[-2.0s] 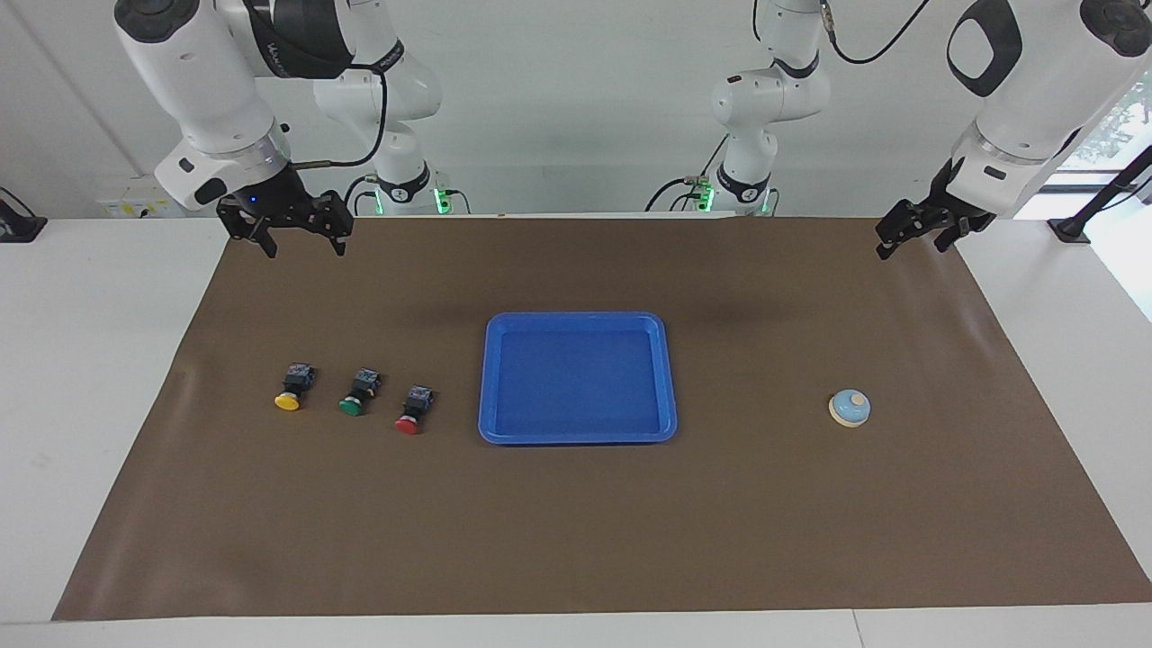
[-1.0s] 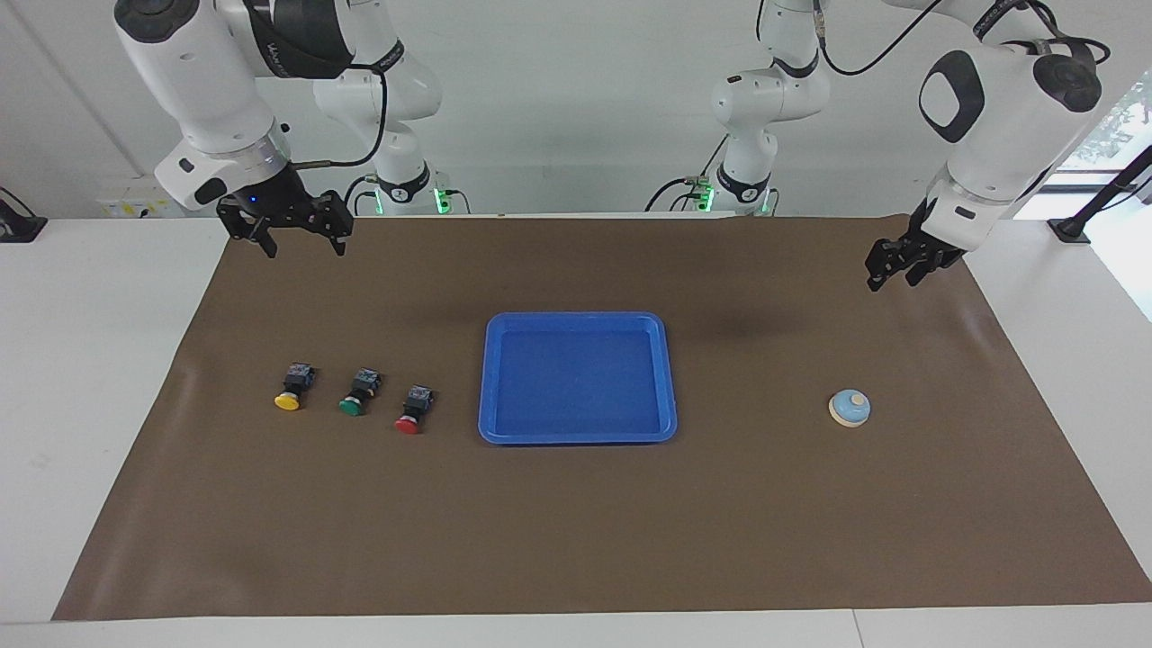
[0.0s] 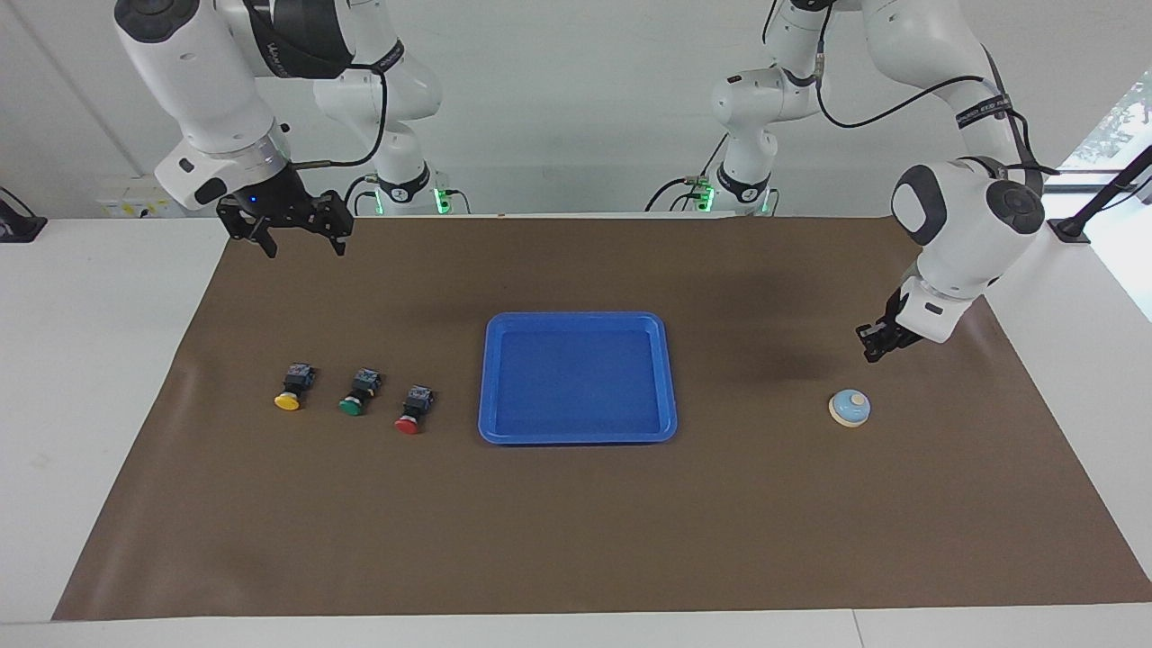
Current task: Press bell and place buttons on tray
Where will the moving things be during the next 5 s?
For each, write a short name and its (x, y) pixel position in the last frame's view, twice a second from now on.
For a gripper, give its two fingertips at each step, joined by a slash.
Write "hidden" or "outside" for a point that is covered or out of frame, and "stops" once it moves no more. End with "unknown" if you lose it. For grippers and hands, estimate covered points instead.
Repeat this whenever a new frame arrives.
robot's left gripper: (877, 366)/(877, 366) (873, 387)/(873, 387) (871, 394)/(872, 394) (865, 400)/(865, 400) (904, 369)/(905, 369) (930, 300)/(935, 298) (913, 281)/(961, 270) (899, 270)/(950, 259) (896, 267)/(948, 256) (896, 266)/(948, 256) (896, 247)/(948, 237)
robot's right gripper: (275, 251)/(339, 249) (275, 251)/(339, 249) (275, 251)/(339, 249) (275, 251)/(339, 249) (276, 251)/(339, 249) (277, 251)/(340, 249) (277, 251)/(341, 249) (280, 250)/(343, 248) (322, 272)/(382, 275) (373, 338)/(426, 344) (391, 378)/(441, 384)

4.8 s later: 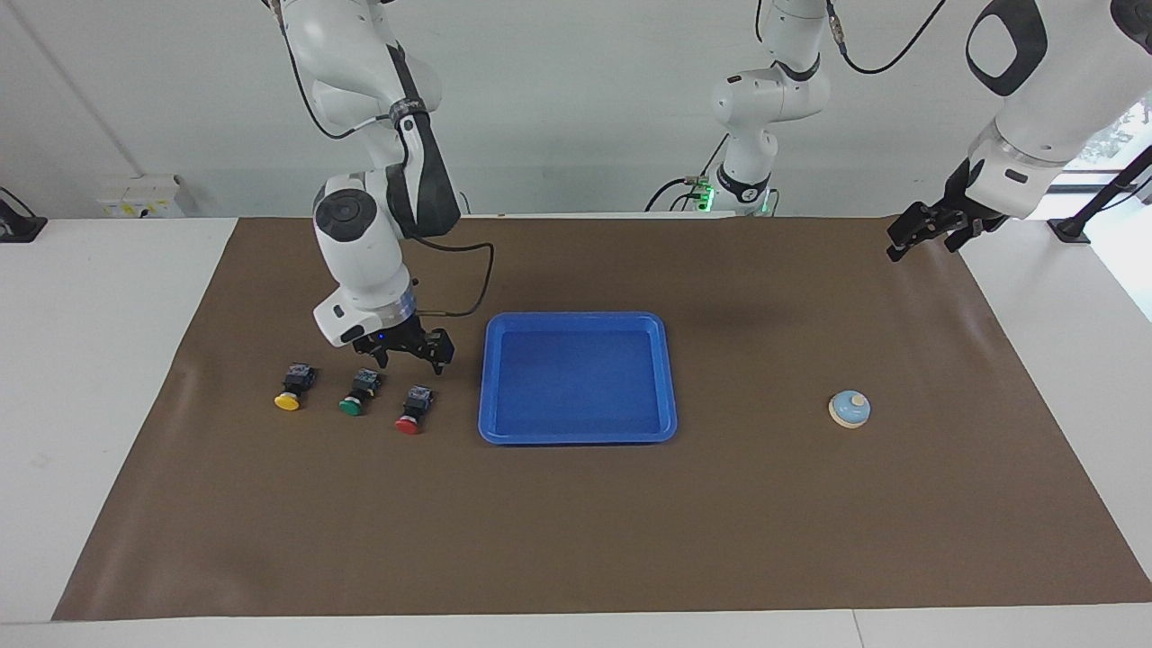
red push button: (414, 409) (414, 409) (414, 409) (414, 409) (414, 410) (414, 409) (465, 391) (532, 380) stops
robot's right gripper: (387, 365)/(437, 371) (393, 395)/(441, 402) (395, 398)/(441, 407) (398, 400)/(438, 408) (408, 404)/(429, 408) (406, 400)/(428, 404) (490, 372)/(512, 376) (527, 379)/(548, 382) (527, 381)/(547, 384) (500, 365)/(545, 375) (397, 344)/(446, 360)

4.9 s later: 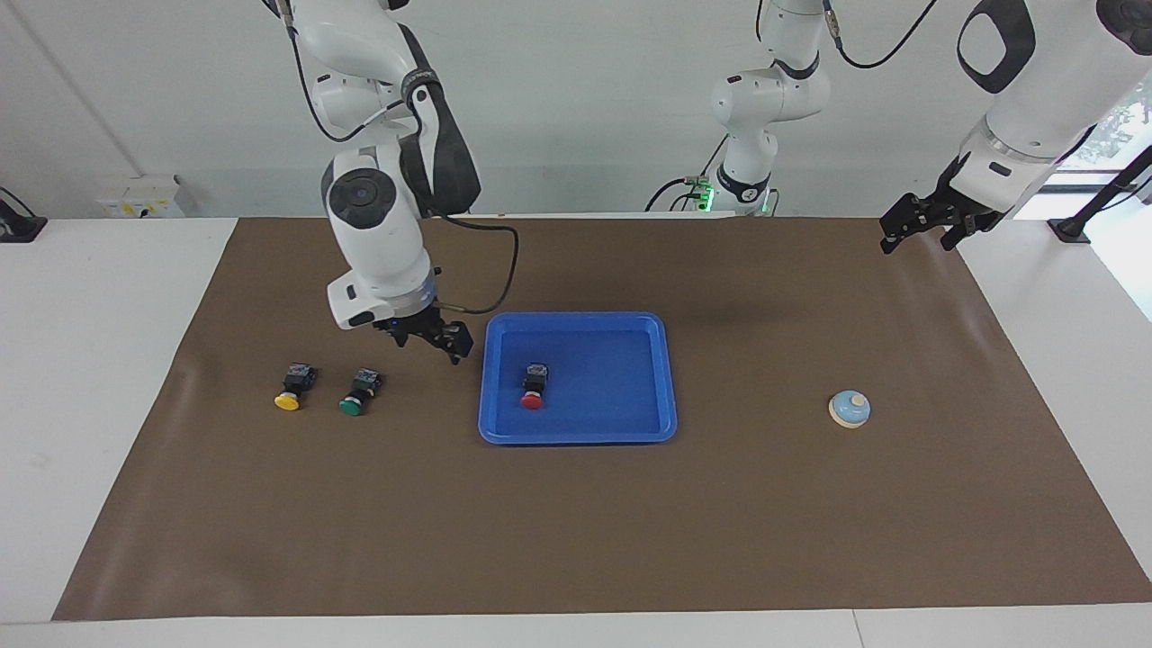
green push button: (360, 392) (360, 392) (360, 392) (360, 392) (365, 390) (427, 372) (524, 350) (565, 352) (572, 369) stops
robot's right gripper: (409, 342)/(458, 358) (336, 360)/(382, 378) (341, 373)/(384, 388) (353, 383)/(384, 394) (360, 387)/(379, 393) (413, 370)/(435, 376) (533, 338)/(554, 340) (567, 359)/(587, 362) (565, 365)/(585, 368) (547, 359)/(593, 367) (443, 337)/(492, 351)

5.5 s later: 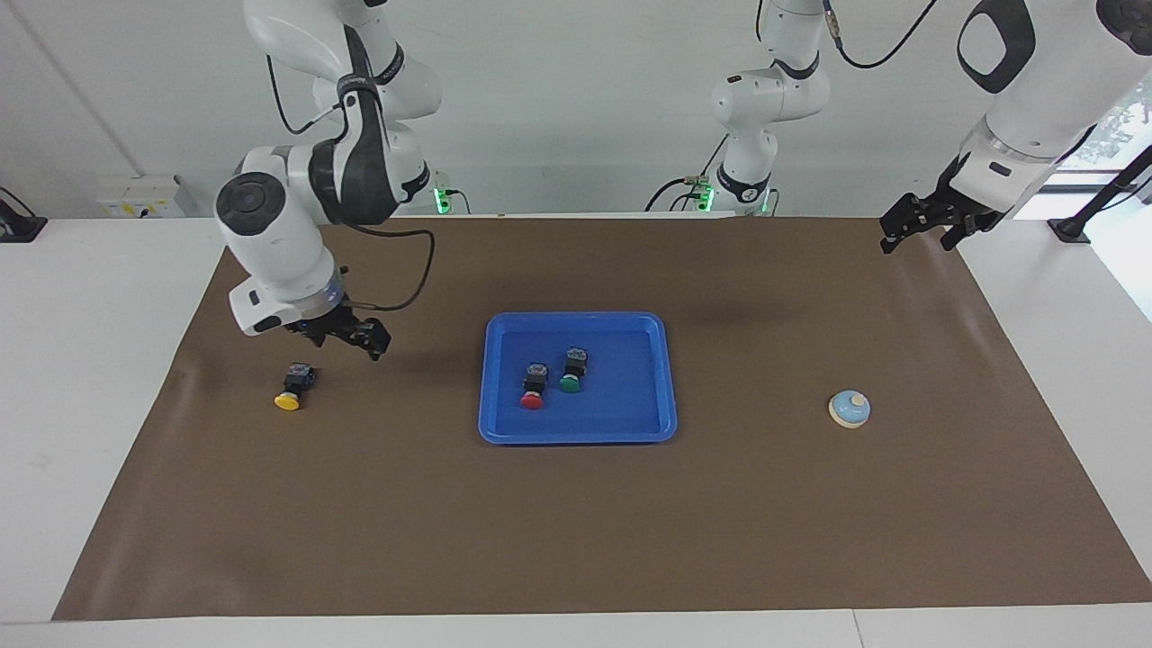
yellow push button: (293, 387) (293, 387) (293, 387) (293, 387) (298, 384) (348, 375) (456, 357) (553, 347) (605, 359) stops
robot's right gripper: (321, 343)/(373, 355) (275, 362)/(324, 370) (268, 367)/(316, 375) (275, 381)/(319, 388) (290, 385)/(311, 388) (318, 375)/(340, 378) (453, 352)/(476, 356) (549, 342)/(572, 346) (596, 359)/(617, 362) (600, 363)/(621, 366) (578, 354)/(622, 362)

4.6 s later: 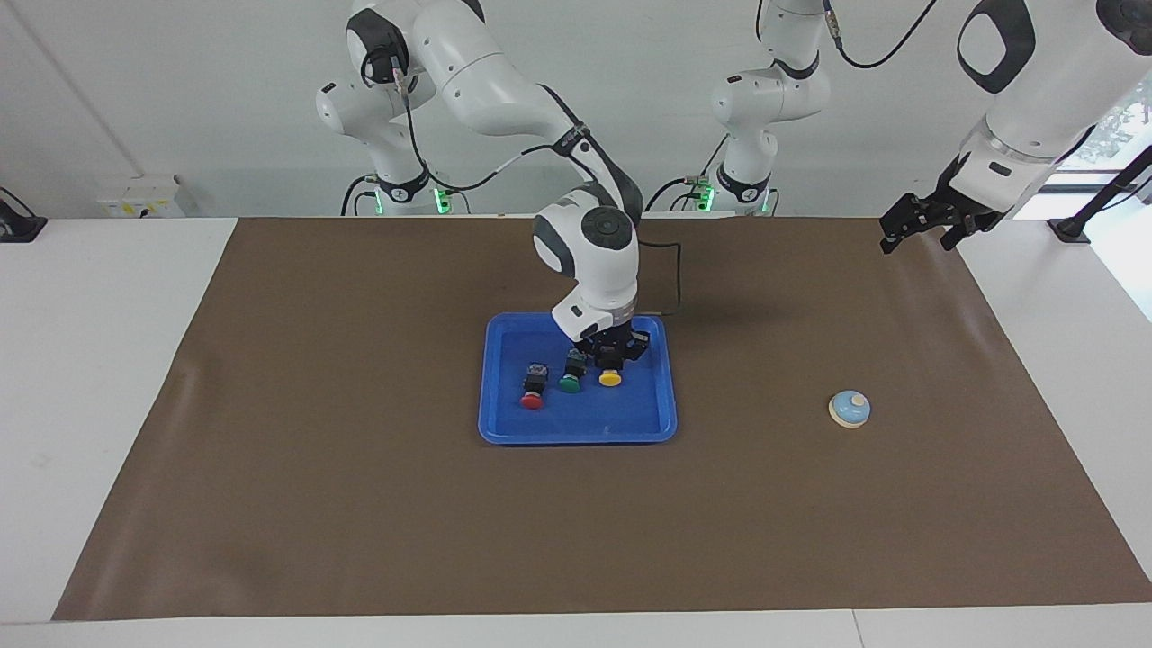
robot's left gripper: (893, 246)/(948, 241) (893, 246)/(948, 241) (893, 246)/(948, 241) (888, 247)/(944, 242) (888, 280)/(944, 276) (871, 345)/(912, 341) (880, 359)/(881, 359) (878, 381)/(878, 381) (871, 397)/(871, 397) stops
robot's right gripper: (600, 363)/(620, 366) (574, 352)/(621, 361) (509, 339)/(559, 353) (421, 324)/(476, 332) (306, 299)/(366, 298) (244, 229)/(308, 225) (230, 221)/(296, 220) stops

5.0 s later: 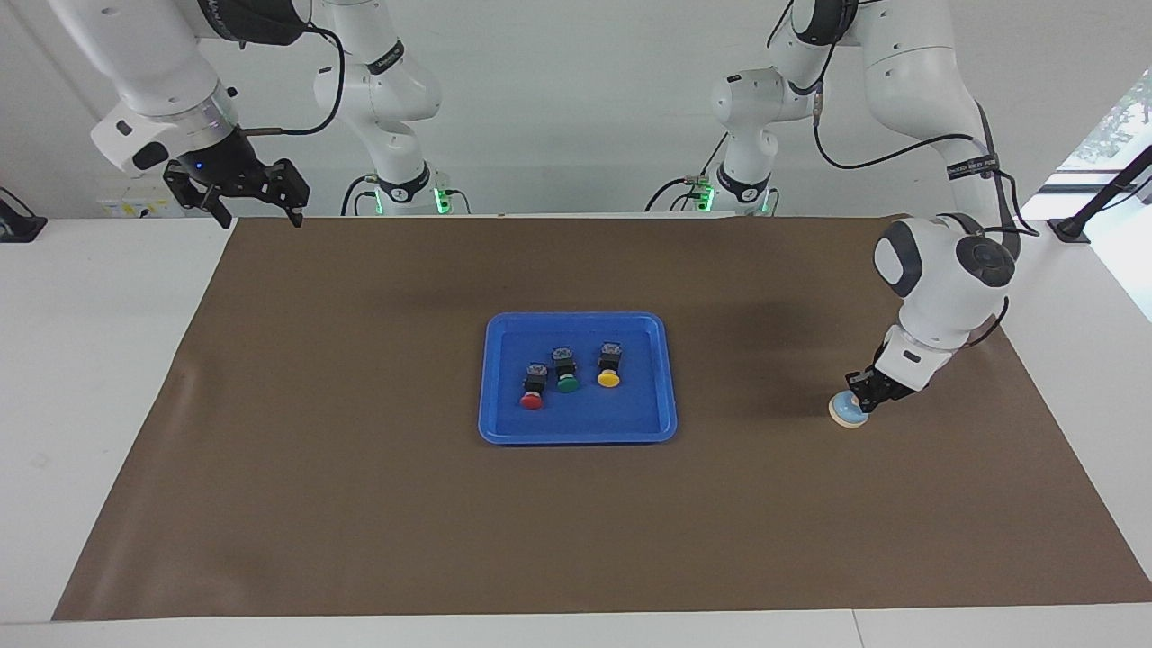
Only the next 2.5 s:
robot's left gripper: (872, 406)/(873, 406) (872, 413)/(873, 413) (898, 404)/(898, 404) (929, 344)/(955, 342) (920, 266)/(980, 259) (906, 269)/(965, 263)

